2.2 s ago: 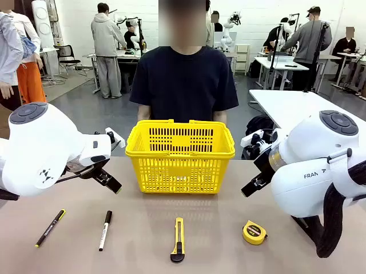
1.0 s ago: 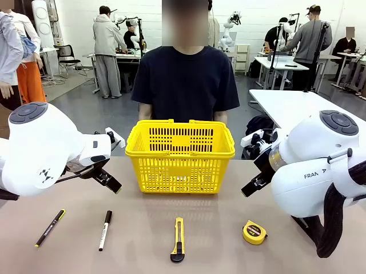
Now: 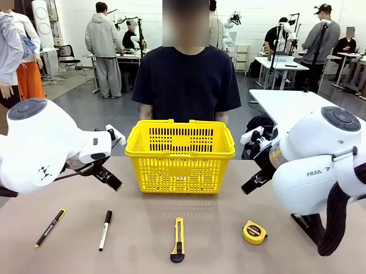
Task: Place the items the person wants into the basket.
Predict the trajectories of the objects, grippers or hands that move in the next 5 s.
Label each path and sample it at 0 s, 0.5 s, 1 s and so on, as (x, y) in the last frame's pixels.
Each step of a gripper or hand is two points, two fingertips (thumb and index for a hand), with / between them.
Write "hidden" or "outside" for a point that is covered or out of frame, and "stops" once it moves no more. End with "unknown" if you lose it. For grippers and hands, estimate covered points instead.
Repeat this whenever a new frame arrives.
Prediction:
hand on the left: outside outside outside outside outside outside outside outside outside (158, 116)/(158, 121) (114, 90)/(107, 97)
robot's left gripper: (117, 189)/(98, 176) (93, 154)/(72, 136) (74, 129)/(50, 108) (74, 129)/(50, 108) (66, 122)/(52, 114) outside outside outside outside stops
robot's right gripper: (259, 176)/(240, 188) (289, 149)/(266, 164) (330, 119)/(298, 141) (331, 119)/(299, 140) (333, 104)/(308, 119) outside outside outside stops

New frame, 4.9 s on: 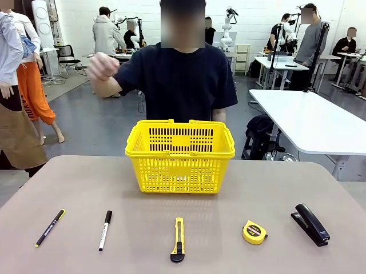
hand on the left: (116, 67)/(109, 71) (105, 157)/(100, 175) (98, 160)/(94, 180) (99, 162)/(95, 182) (103, 159)/(100, 178) (108, 153)/(104, 172) (110, 149)/(106, 168) (111, 146)/(107, 165) (110, 144)/(106, 164) outside outside
robot's left gripper: outside outside outside (11, 111)/outside (60, 152)/(28, 148) (69, 168)/(34, 162) (69, 165)/(35, 160) (90, 185)/(53, 183) (110, 201)/(74, 204) (117, 216)/(84, 218) (115, 219)/(82, 219)

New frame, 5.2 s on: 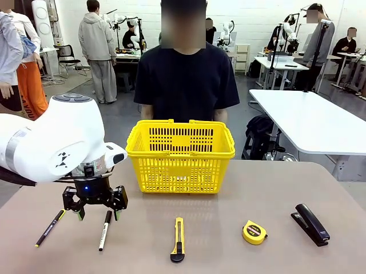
white marker with black cap: (106, 231) (106, 231) (106, 231) (106, 231) (105, 231) (96, 221) (81, 205) (71, 191) (66, 180) (61, 169) (69, 162)
robot's left gripper: (115, 219)/(82, 219) (116, 225)/(84, 226) (117, 231)/(85, 234) (113, 235)/(89, 237) (111, 234)/(94, 236) (105, 235)/(101, 236) (93, 228)/(89, 228) (63, 179)/(58, 178) (60, 174)/(55, 173) (60, 174)/(55, 174) (67, 168)/(62, 167)

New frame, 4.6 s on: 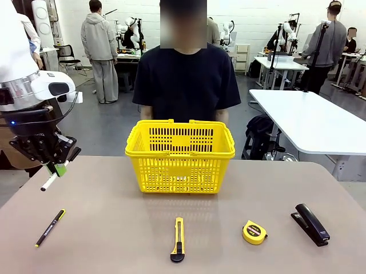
white marker with black cap: (61, 169) (81, 155) (133, 129) (156, 135) (170, 139) (171, 142) (172, 144) (172, 166) (171, 186) stops
robot's left gripper: (60, 174)/(55, 174) (77, 160)/(73, 159) (132, 132)/(129, 130) (158, 138)/(156, 136) (166, 141)/(165, 139) (166, 141)/(165, 140) (166, 145)/(165, 143) (169, 155)/(165, 149) (171, 154)/(165, 144) (171, 154)/(164, 143) (170, 148)/(162, 136)

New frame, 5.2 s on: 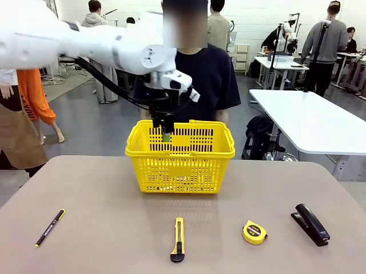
hand on the left: outside outside outside outside outside outside outside outside (124, 106)/(118, 109) (60, 98)/(51, 104) (53, 148)/(47, 169)
robot's left gripper: (162, 141)/(153, 129) (119, 157)/(108, 139) (104, 163)/(92, 146) (106, 164)/(94, 146) (82, 140)/(77, 125) outside outside outside stops

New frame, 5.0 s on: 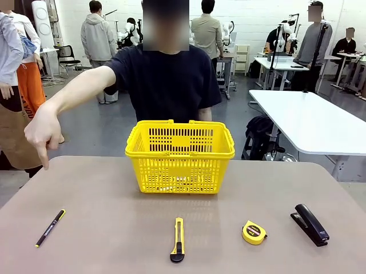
hand on the left: (53, 148)/(47, 169) (49, 150)/(43, 170) (54, 144)/(49, 165) (65, 138)/(59, 158) (70, 134)/(65, 154) (73, 133)/(67, 152) (75, 132)/(69, 151) (87, 134)/(84, 150) outside outside outside
robot's left gripper: outside outside outside (39, 158)/(27, 153) (42, 182)/(24, 172) (40, 190)/(22, 178) (41, 189)/(23, 177) (59, 184)/(38, 174) (67, 197)/(45, 188) (67, 209)/(46, 200) (66, 221)/(45, 212)

